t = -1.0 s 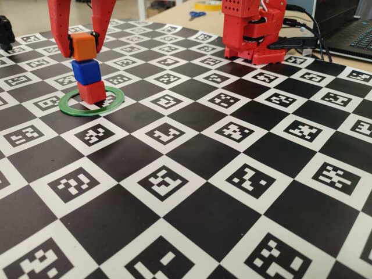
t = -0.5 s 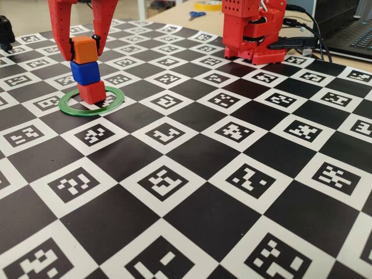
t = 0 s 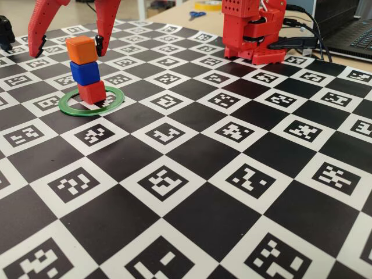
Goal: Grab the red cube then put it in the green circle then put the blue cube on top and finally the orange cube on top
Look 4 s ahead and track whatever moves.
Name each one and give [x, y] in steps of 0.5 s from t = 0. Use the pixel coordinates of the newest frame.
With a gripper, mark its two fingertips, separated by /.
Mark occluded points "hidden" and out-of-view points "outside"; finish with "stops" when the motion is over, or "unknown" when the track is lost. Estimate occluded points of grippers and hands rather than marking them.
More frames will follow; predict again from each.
red robot gripper: [36, 57]/[101, 56] outside outside outside [186, 38]/[183, 38] [196, 65]/[193, 65] [199, 70]/[196, 70] stops

